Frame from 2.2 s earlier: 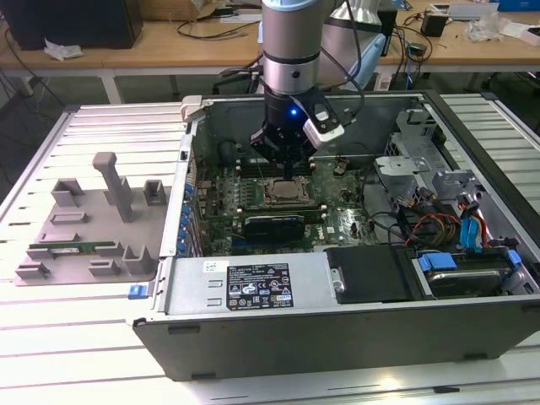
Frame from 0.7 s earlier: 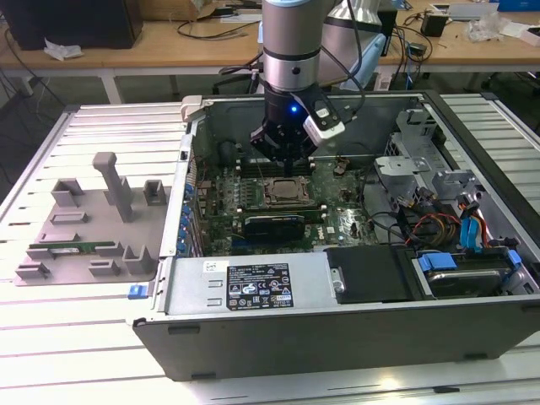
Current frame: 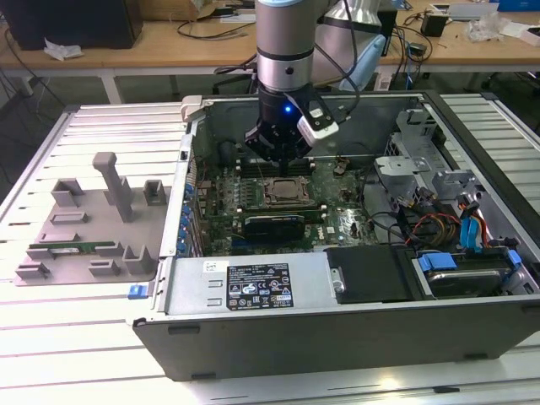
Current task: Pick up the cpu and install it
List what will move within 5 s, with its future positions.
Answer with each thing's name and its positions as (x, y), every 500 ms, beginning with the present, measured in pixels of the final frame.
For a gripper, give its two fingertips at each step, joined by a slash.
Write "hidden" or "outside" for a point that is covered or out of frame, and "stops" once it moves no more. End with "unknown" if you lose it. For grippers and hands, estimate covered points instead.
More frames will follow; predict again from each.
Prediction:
gripper: (284, 175)/(284, 175) (281, 175)/(281, 175) (274, 176)/(273, 176) (268, 176)/(268, 176) (260, 176)/(259, 176) (251, 176)/(251, 176) (250, 174)/(250, 174) (250, 171)/(249, 171) (250, 168)/(249, 168) (249, 166)/(249, 166) (249, 162)/(248, 162)

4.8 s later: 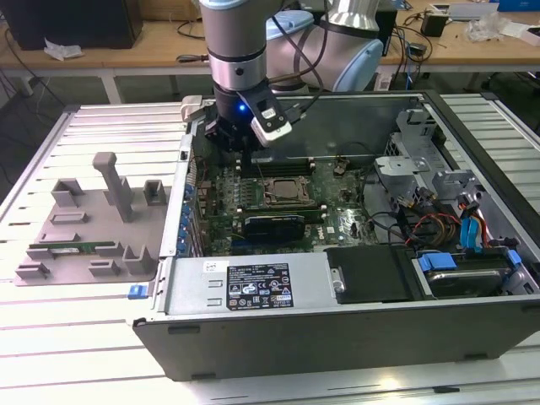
metal CPU socket lever: (261, 171) (261, 171) (261, 171) (261, 171) (264, 170) (276, 170) stops
gripper: (249, 164)/(248, 164) (248, 159)/(248, 159) (248, 157)/(248, 157) (252, 157)/(252, 157) (259, 157)/(259, 157) (270, 157)/(270, 157) (273, 157)/(272, 157) (275, 159)/(274, 159) (275, 162)/(275, 162) stops

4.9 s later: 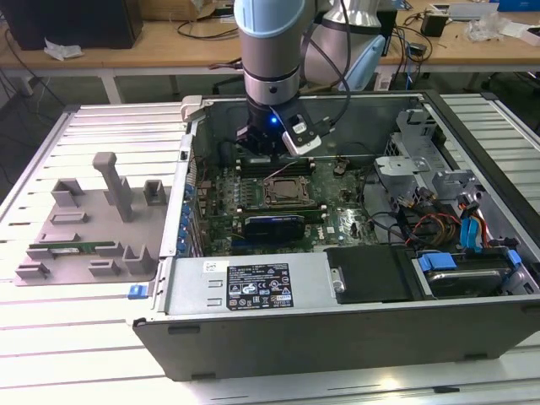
gripper: (276, 165)/(276, 165) (278, 166)/(277, 166) (281, 167)/(280, 167) (281, 168)/(281, 168) (282, 169)/(281, 169) (284, 169)/(284, 169) (287, 169)/(287, 169) stops

